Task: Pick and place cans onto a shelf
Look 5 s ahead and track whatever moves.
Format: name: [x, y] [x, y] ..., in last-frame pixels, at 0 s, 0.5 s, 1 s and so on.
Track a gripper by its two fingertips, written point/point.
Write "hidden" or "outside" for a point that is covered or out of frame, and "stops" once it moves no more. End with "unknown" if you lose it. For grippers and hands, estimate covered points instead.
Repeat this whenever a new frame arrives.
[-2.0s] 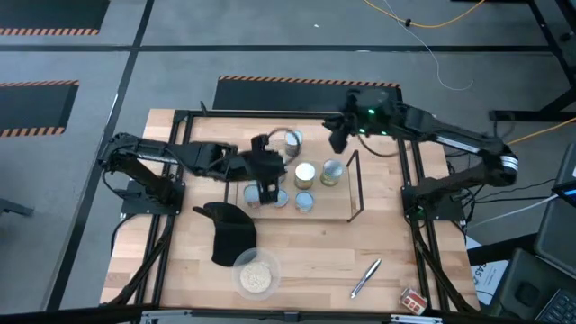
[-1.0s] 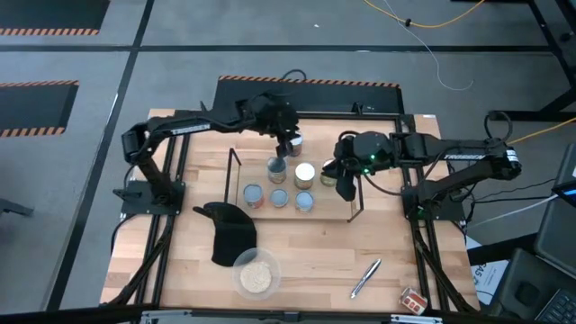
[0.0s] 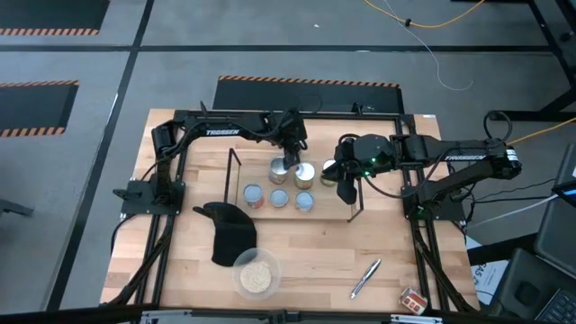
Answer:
blue-labelled can: hidden hidden hidden [293, 145] [291, 137] hidden [224, 122] [214, 136] [203, 156] [197, 172] [194, 177]
robot's left gripper: [298, 142]/[299, 149] [298, 145]/[298, 147] [298, 145]/[298, 145] [297, 138]/[297, 138] [293, 129]/[293, 129] [273, 136]/[273, 136] [264, 145]/[264, 145] [263, 144]/[264, 148] [248, 132]/[251, 140] [208, 125]/[215, 131] [200, 152]/[206, 157]

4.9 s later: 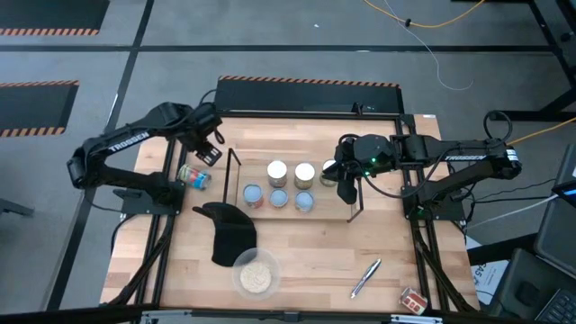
blue-labelled can: [194, 177] [193, 177] [194, 176] [198, 171] [203, 164] [206, 160] [208, 161] [209, 169] [210, 177] [210, 183] [211, 187]
robot's left gripper: [201, 147]/[207, 152] [194, 169]/[200, 174] [187, 166]/[194, 170] [190, 159]/[197, 162] [192, 150]/[199, 151] [192, 147]/[200, 148] [197, 150]/[204, 151] [185, 159]/[192, 160] [187, 175]/[194, 176] [190, 168]/[196, 169] [197, 178]/[203, 179]

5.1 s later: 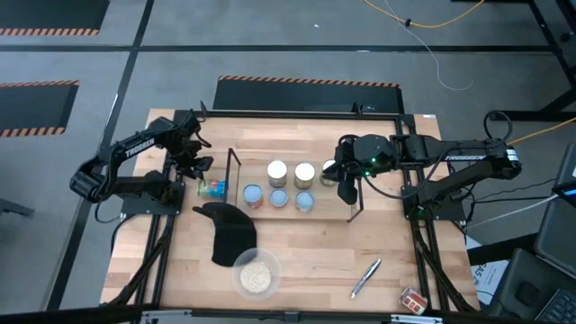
robot's left gripper: [197, 179]/[204, 179] [197, 179]/[204, 180] [197, 179]/[204, 178] [196, 183]/[203, 181] [197, 181]/[204, 179] [202, 183]/[209, 180] [212, 171]/[218, 168] [199, 161]/[207, 160] [184, 180]/[192, 180] [194, 185]/[202, 185] [195, 184]/[203, 185]

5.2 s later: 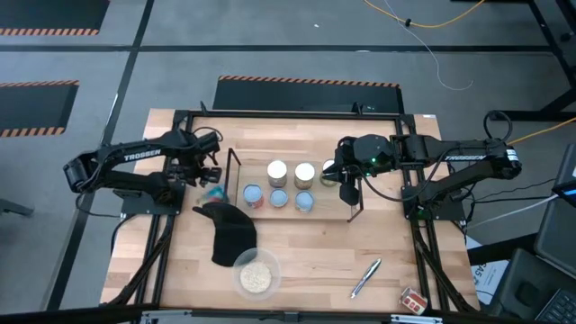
robot's left gripper: [197, 187]/[204, 187] [202, 187]/[210, 188] [188, 185]/[195, 187] [181, 191]/[188, 196] [184, 193]/[191, 198] [193, 202]/[200, 206] [198, 207]/[205, 212] [198, 209]/[205, 213] [203, 212]/[211, 214] [206, 207]/[213, 209] [206, 208]/[212, 209]

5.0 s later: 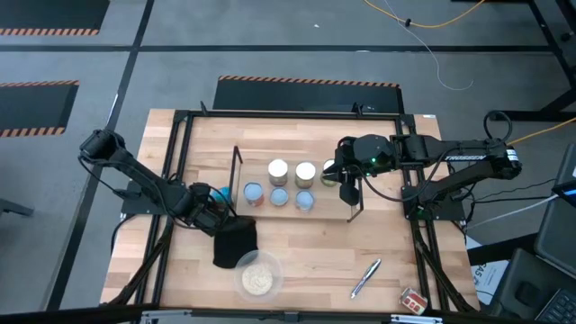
blue-labelled can: [217, 200] [208, 187] [204, 184] [199, 174] [211, 171] [210, 191] [233, 210] [221, 232] [197, 255] [179, 272] [182, 270]
robot's left gripper: [206, 208]/[212, 209] [210, 205]/[211, 205] [207, 202]/[207, 202] [197, 193]/[197, 193] [206, 192]/[206, 192] [201, 210]/[201, 210] [219, 231]/[219, 231] [240, 260]/[240, 260] [202, 284]/[202, 284] [179, 285]/[179, 285] [183, 281]/[183, 281]
robot's right gripper: [323, 178]/[324, 173] [323, 178]/[324, 173] [323, 178]/[324, 173] [323, 178]/[324, 173] [323, 178]/[324, 173] [323, 178]/[324, 173] [323, 178]/[324, 173] [324, 183]/[324, 179] [323, 208]/[322, 204] stops

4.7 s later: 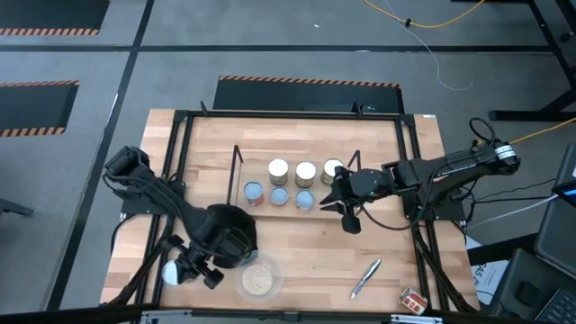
blue-labelled can: [179, 272] [185, 269] [188, 267] [191, 266] [193, 267] hidden hidden hidden hidden hidden hidden
robot's left gripper: [179, 284]/[179, 284] [184, 280]/[184, 280] [187, 278]/[188, 278] [188, 275]/[191, 279] [205, 272]/[208, 276] [196, 279]/[199, 284] [190, 276]/[193, 281] [193, 278]/[193, 278] [205, 291]/[205, 292] [258, 265]/[258, 265] [263, 189]/[263, 189]

